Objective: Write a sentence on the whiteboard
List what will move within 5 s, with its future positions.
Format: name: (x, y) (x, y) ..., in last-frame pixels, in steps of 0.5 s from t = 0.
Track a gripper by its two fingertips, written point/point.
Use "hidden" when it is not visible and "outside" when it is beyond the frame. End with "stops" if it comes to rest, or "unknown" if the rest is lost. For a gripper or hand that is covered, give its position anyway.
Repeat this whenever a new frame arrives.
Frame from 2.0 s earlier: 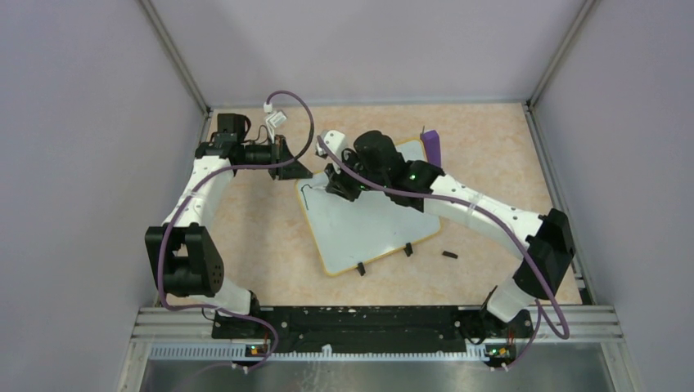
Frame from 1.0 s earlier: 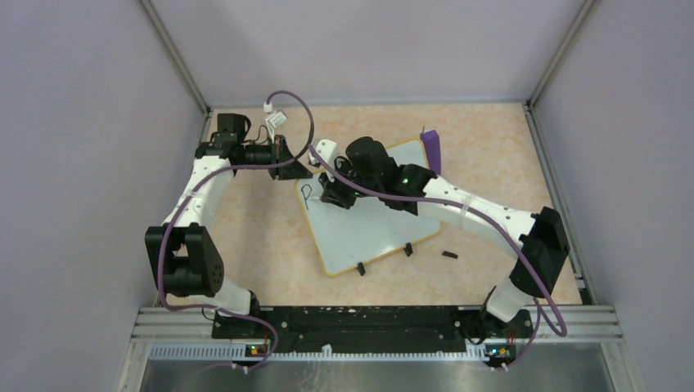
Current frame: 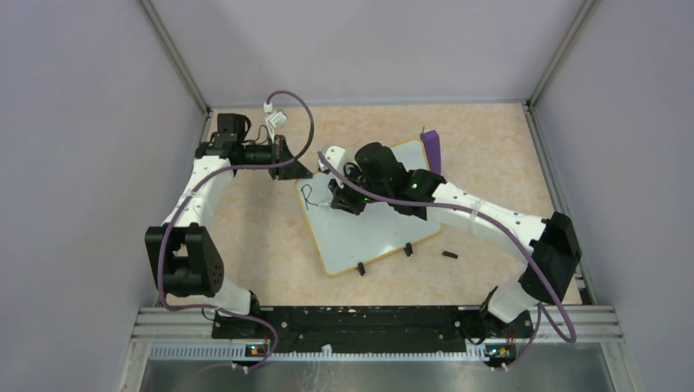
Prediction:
white marker pen: (331, 205) (335, 198) (331, 196) (330, 196) (334, 191) (334, 193) (333, 203) (335, 194) (333, 188) (332, 190) (334, 194)
robot's right gripper: (332, 202)/(333, 201) (336, 195)/(337, 194) (333, 194)/(334, 192) (332, 194)/(332, 193) (336, 188)/(337, 187) (335, 192)/(336, 191) (335, 203)/(336, 201) (337, 192)/(338, 191) (333, 184)/(334, 183) (331, 187)/(332, 186) (336, 191)/(336, 190)

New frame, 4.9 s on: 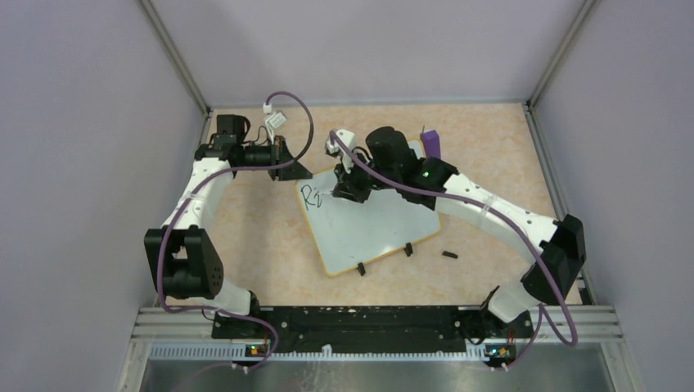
white marker pen: (333, 194) (345, 195) (343, 196) (342, 192) (339, 189) (338, 188) (341, 193) (344, 197) (340, 204) (345, 196) (348, 193)
robot's right gripper: (333, 192)/(334, 190) (346, 193)/(347, 191) (344, 194)/(345, 193) (343, 190)/(344, 189) (340, 186)/(341, 184) (340, 187)/(340, 186) (340, 194)/(341, 192) (348, 196)/(348, 195) (341, 202)/(341, 201) (347, 195)/(348, 194) (349, 191)/(349, 190)

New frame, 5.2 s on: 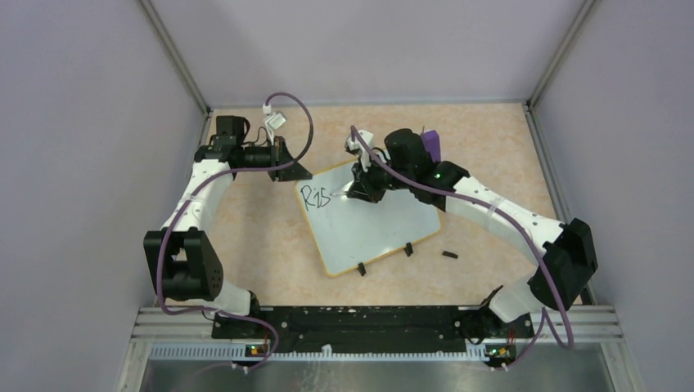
white marker pen: (347, 194) (346, 195) (354, 189) (355, 187) (351, 187) (348, 193) (352, 196) (358, 194) (360, 197) stops
robot's right gripper: (348, 192)/(349, 191) (348, 192)/(349, 191) (358, 186)/(359, 185) (357, 186)/(358, 184) (352, 185)/(353, 184) (349, 189)/(350, 188) (353, 196)/(353, 195) (361, 191)/(362, 190) (365, 189)/(366, 188) (365, 190)/(366, 189) (364, 199)/(365, 198)

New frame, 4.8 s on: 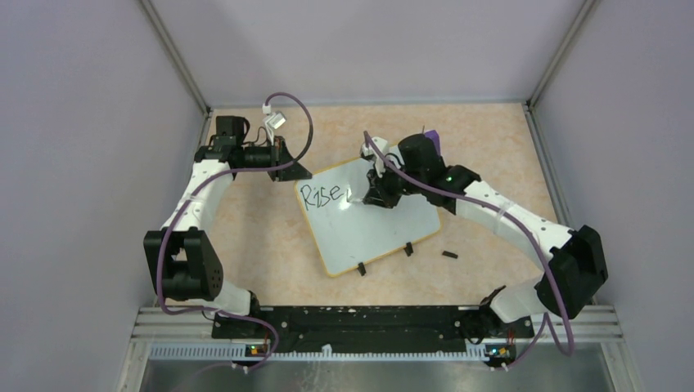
white marker pen: (363, 201) (367, 195) (373, 186) (373, 182) (369, 178) (370, 179) (374, 187) (374, 185) (374, 180) stops
robot's right gripper: (364, 199)/(365, 198) (369, 195)/(369, 193) (378, 180)/(379, 179) (375, 181)/(376, 180) (371, 176)/(372, 175) (372, 176)/(373, 175) (377, 188)/(378, 187) (376, 183)/(377, 181) (377, 179)/(378, 177) stops

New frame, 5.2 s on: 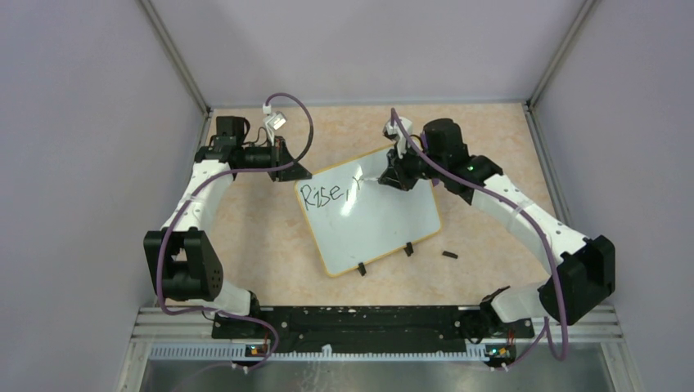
white marker pen: (378, 180) (380, 181) (384, 178) (382, 175) (379, 178) (381, 183) (387, 182) (393, 179) (392, 172) stops
robot's right gripper: (380, 178)/(381, 177) (383, 179)/(384, 178) (387, 176)/(388, 175) (383, 175)/(384, 173) (380, 177)/(381, 176) (383, 182)/(384, 181) (388, 182)/(389, 181) (395, 178)/(396, 177) (395, 172)/(395, 171) stops

